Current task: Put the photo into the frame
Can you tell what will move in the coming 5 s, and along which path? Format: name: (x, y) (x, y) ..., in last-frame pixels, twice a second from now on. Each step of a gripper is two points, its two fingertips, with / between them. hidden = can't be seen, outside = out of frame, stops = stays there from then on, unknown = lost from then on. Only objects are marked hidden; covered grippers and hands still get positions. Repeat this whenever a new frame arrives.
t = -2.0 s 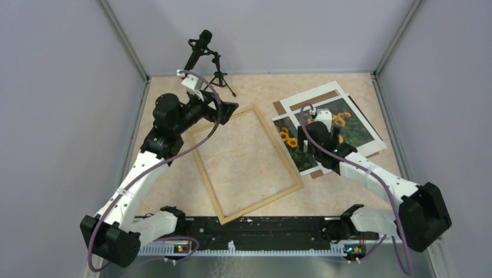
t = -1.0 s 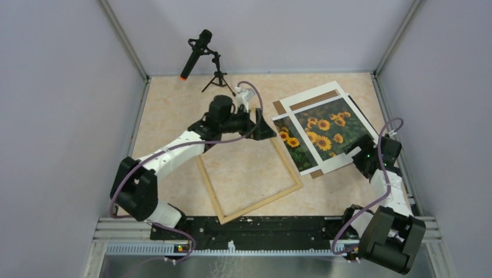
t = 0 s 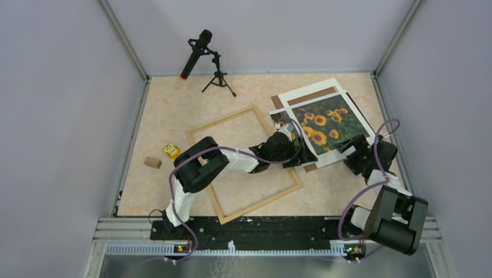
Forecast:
robot's left gripper: (301, 163)/(316, 158) (302, 160)/(317, 155) (306, 156)/(317, 148) (307, 152)/(321, 149) (314, 155)/(330, 157) (319, 159)/(334, 159) (311, 167)/(326, 170) (308, 166)/(323, 170) (308, 166)/(323, 170) (307, 166)/(322, 169) (296, 160)/(312, 162)
robot's right gripper: (334, 146)/(344, 162) (330, 146)/(338, 160) (330, 146)/(338, 160) (330, 148)/(341, 163) (359, 141)/(370, 159) (373, 147)/(383, 167) (363, 136)/(377, 153) (365, 134)/(381, 149) (363, 132)/(379, 145) (353, 133)/(367, 147) (348, 136)/(363, 150)

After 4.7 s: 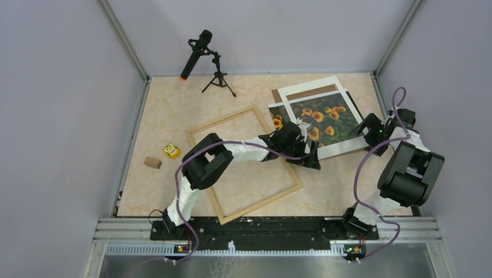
robot's left gripper: (303, 163)/(319, 166) (296, 159)/(312, 156) (295, 156)/(312, 152) (282, 101)/(299, 100) (278, 108)/(294, 105) (275, 110)/(291, 103) (273, 110)/(287, 103) (273, 110)/(287, 103) (272, 110)/(287, 103) (273, 110)/(286, 103) (279, 113)/(287, 105)
robot's right gripper: (349, 135)/(364, 148) (349, 137)/(364, 151) (351, 134)/(364, 149) (351, 134)/(364, 149) (348, 131)/(362, 146) (344, 132)/(359, 146) (353, 113)/(370, 126) (365, 129)/(380, 143) (350, 126)/(364, 141) (343, 127)/(357, 141) (342, 127)/(356, 140)

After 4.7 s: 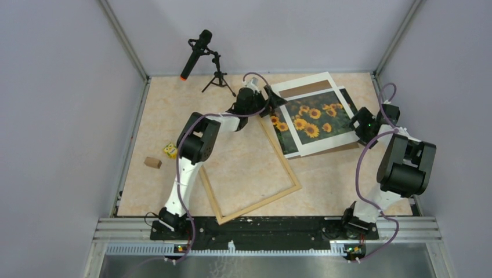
clear glazing sheet: (314, 118) (313, 118) (307, 121) (301, 123) (243, 158) (241, 159) stops
robot's left gripper: (276, 109)/(286, 102) (280, 115)/(285, 110) (296, 110)/(296, 110) (275, 119)/(275, 119) (223, 140)/(223, 140) (214, 153)/(214, 153) (210, 150)/(210, 150) (212, 147)/(212, 147) (213, 145)/(213, 145) (214, 143)/(214, 143) (214, 145)/(219, 139)
robot's right gripper: (343, 127)/(357, 141) (342, 127)/(355, 140) (343, 131)/(358, 145) (322, 129)/(341, 138) (295, 148)/(309, 154) (285, 154)/(296, 159) (282, 153)/(292, 158) (281, 152)/(290, 156) stops

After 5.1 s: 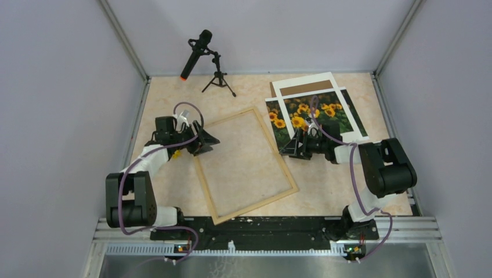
robot's left gripper: (212, 147)/(219, 141) (214, 152)/(215, 151) (214, 144)/(214, 144) (220, 132)/(220, 132) (221, 133)/(221, 133) (215, 136)/(215, 136) (214, 142)/(214, 142) (213, 145)/(213, 145) stops
robot's right gripper: (280, 152)/(289, 155) (280, 152)/(289, 155) (284, 151)/(295, 154) (289, 150)/(300, 153) stops

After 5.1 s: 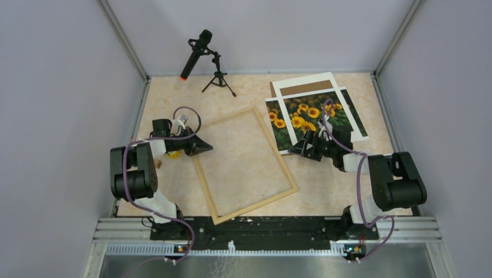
robot's left gripper: (212, 147)/(212, 147) (212, 147)/(212, 147) (212, 146)/(212, 146) (212, 144)/(212, 144) (213, 143)/(213, 143) (210, 145)/(214, 140) (208, 146)/(214, 138) (201, 147)/(211, 137) (192, 150)/(207, 140) (193, 149)/(210, 140) (198, 158)/(215, 149)

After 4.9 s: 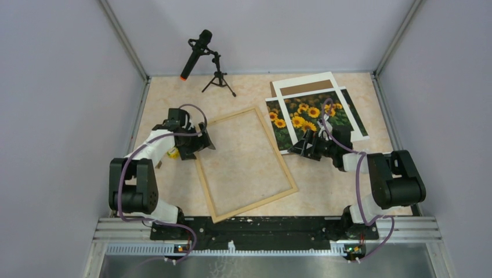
robot's left gripper: (197, 157)/(214, 148) (203, 159)/(220, 150) (200, 157)/(218, 149) (206, 178)/(225, 171) (207, 179)/(226, 172) (204, 149)/(224, 145) (215, 111)/(234, 112) (206, 118)/(223, 110) (211, 123)/(224, 114) (211, 125)/(224, 115) (215, 118)/(229, 110)
robot's right gripper: (288, 150)/(299, 153) (288, 150)/(299, 153) (286, 150)/(297, 153) (284, 150)/(296, 153) (284, 150)/(295, 152) (283, 150)/(295, 152) (292, 153)/(308, 158) (282, 136)/(297, 141) (279, 137)/(292, 140) stops

